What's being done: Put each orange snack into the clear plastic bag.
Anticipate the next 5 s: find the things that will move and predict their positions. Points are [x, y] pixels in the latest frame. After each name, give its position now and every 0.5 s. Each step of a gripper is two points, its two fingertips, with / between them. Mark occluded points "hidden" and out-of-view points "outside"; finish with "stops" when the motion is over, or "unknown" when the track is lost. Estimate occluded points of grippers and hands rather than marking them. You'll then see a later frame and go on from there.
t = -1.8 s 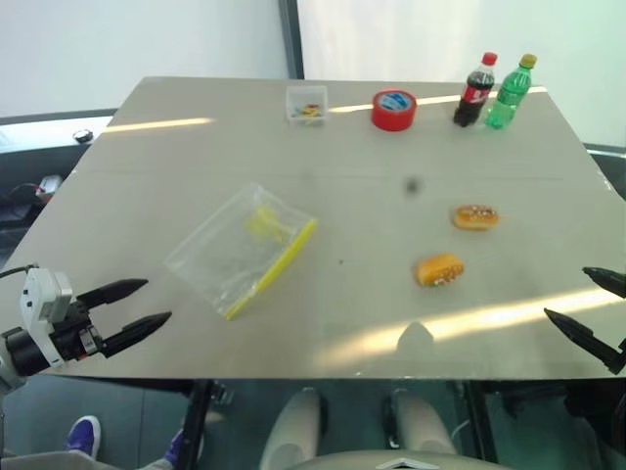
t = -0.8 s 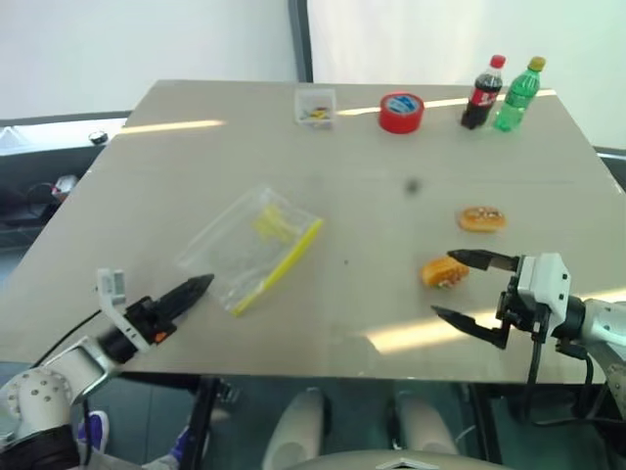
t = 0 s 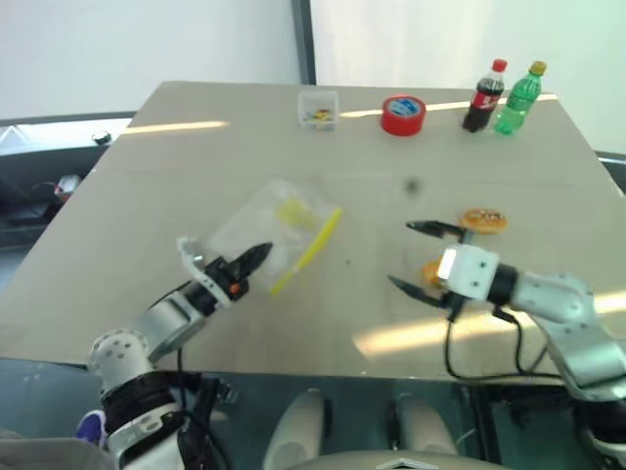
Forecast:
clear plastic bag with yellow zipper: [277, 234] [296, 195] [304, 196] [321, 189] [344, 175] [338, 175] [337, 173] [333, 179] stops
orange bread roll snack: [446, 273] [440, 271] [439, 270] [439, 264] [441, 253] stops
orange bread roll snack: [483, 221] [476, 217] [475, 217] [472, 215] stops
left gripper: [273, 243]/[270, 247] [291, 201]/[289, 205] [294, 196]/[292, 200] [295, 190]/[302, 200] [297, 180]/[319, 204] [314, 180]/[332, 206] [321, 191]/[331, 204] [315, 190]/[319, 194] [309, 183]/[312, 188] stops
right gripper: [406, 224]/[387, 276] [370, 172]/[355, 211] [359, 177]/[354, 196] [365, 169]/[365, 176] [385, 149]/[383, 157] [374, 146]/[373, 156] [369, 146]/[368, 155] [367, 164]/[363, 173] [361, 182]/[357, 187] [364, 181]/[360, 186] [348, 179]/[344, 184]

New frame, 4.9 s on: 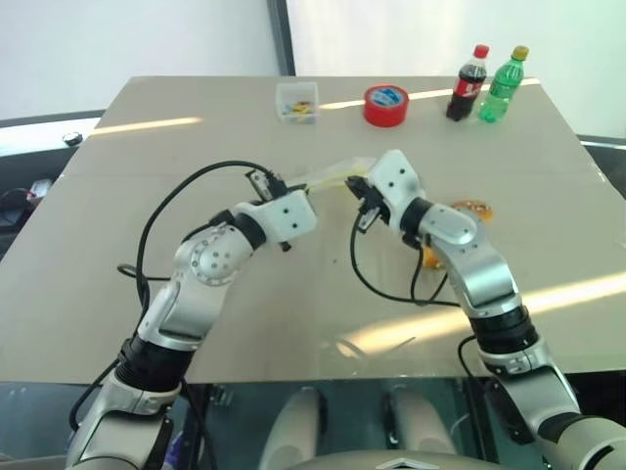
clear plastic bag with yellow zipper: [331, 181] [326, 185] [319, 183] [314, 176] [318, 173] [320, 172] [325, 174] [334, 178] [337, 190] [338, 196] [341, 205]
orange bread roll snack: [444, 255] [443, 254] [443, 254] [445, 255] [444, 255] [443, 254] [432, 238] [404, 216] [392, 219] [393, 225] [383, 232]
left gripper: [307, 184]/[310, 189] [311, 190]/[314, 195] [303, 192]/[306, 197] [290, 190]/[293, 194] [291, 187]/[294, 191] [292, 186]/[295, 190] [295, 187]/[298, 191] [305, 191]/[307, 196] [315, 203]/[316, 209] [325, 215]/[324, 223] [328, 225]/[326, 232]
right gripper: [349, 177]/[345, 182] [344, 188]/[340, 192] [350, 178]/[342, 199] [372, 163]/[357, 206] [429, 206]/[401, 233] [461, 238]/[427, 253] [446, 229]/[417, 246] [417, 209]/[398, 230] [402, 211]/[393, 230] [401, 218]/[394, 233] [393, 223]/[382, 244]

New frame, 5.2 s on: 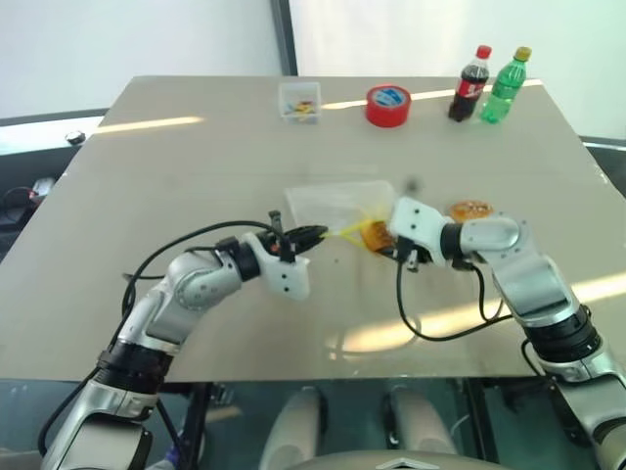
clear plastic bag with yellow zipper: [343, 211] [343, 211] [333, 206] [334, 202] [339, 194] [338, 193] [340, 192] [342, 190] [340, 191] [336, 195] [333, 198]
orange bread roll snack: [378, 234] [371, 219] [360, 207] [357, 204] [346, 197] [337, 197] stops
orange bread roll snack: [471, 212] [469, 212] [469, 212] [469, 213] [474, 216] [482, 207] [488, 205] [410, 206] [377, 202] [361, 198] [352, 202]
left gripper: [328, 228]/[326, 235] [330, 230]/[329, 236] [326, 227]/[326, 233] [314, 212]/[315, 218] [298, 191]/[300, 195] [296, 189]/[299, 192] [296, 190]/[299, 194] [300, 185]/[302, 190] [306, 194]/[309, 199] [313, 207]/[315, 211] [317, 207]/[319, 212]
right gripper: [388, 224]/[376, 250] [369, 227]/[363, 238] [360, 220]/[351, 227] [402, 198]/[370, 223] [483, 183]/[452, 219] [495, 185]/[469, 221] [496, 194]/[478, 214] [413, 196]/[397, 216] [383, 191]/[367, 211] [371, 185]/[356, 202] [367, 183]/[348, 212]

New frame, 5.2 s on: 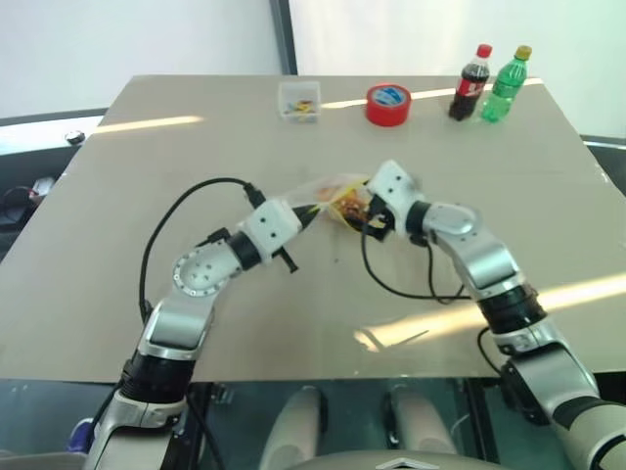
clear plastic bag with yellow zipper: [333, 199] [337, 195] [335, 195] [342, 200] [351, 206] [358, 211] [358, 211] [358, 211] [358, 211] [360, 209] [366, 200]
orange bread roll snack: [337, 197] [336, 196] [336, 195] [346, 197] [359, 199] [369, 201] [369, 201] [369, 201] [369, 201] [370, 201] [373, 196]
orange bread roll snack: [351, 206] [343, 204] [343, 204] [354, 206] [367, 211] [377, 214] [377, 214] [377, 214] [377, 214] [378, 214] [380, 207]
left gripper: [317, 205]/[320, 210] [300, 190]/[304, 194] [300, 189]/[304, 194] [305, 197]/[308, 202] [311, 206]/[313, 212] [318, 213]/[318, 220] [326, 211]/[326, 219] [325, 211]/[325, 219] [324, 211]/[325, 218] [328, 206]/[328, 214] [321, 184]/[322, 192]
right gripper: [367, 184]/[346, 220] [391, 173]/[373, 207] [386, 188]/[381, 204] [397, 200]/[391, 212] [412, 211]/[403, 229] [411, 217]/[399, 240] [343, 207]/[337, 232] [330, 211]/[329, 220] [329, 211]/[329, 219] [384, 212]/[385, 220] [424, 195]/[423, 203]

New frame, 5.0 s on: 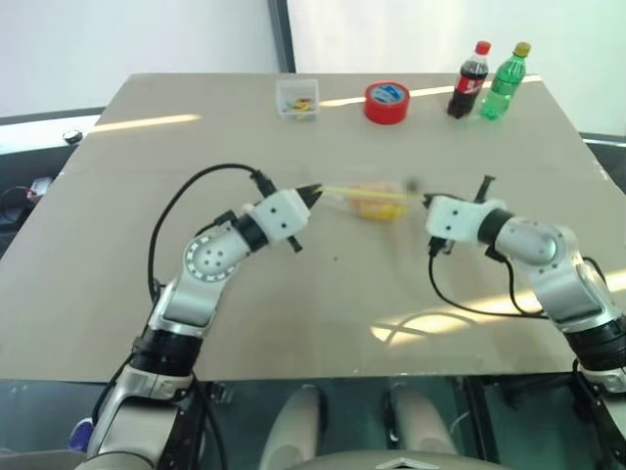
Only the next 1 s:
clear plastic bag with yellow zipper: [366, 200] [364, 207] [358, 233]
orange bread roll snack: [373, 196] [374, 200] [375, 213]
orange bread roll snack: [380, 207] [382, 210] [382, 231]
left gripper: [321, 184]/[322, 192] [310, 202]/[315, 215] [298, 250]/[308, 268]
right gripper: [424, 195]/[423, 203] [442, 204]/[434, 219] [460, 238]/[444, 262]

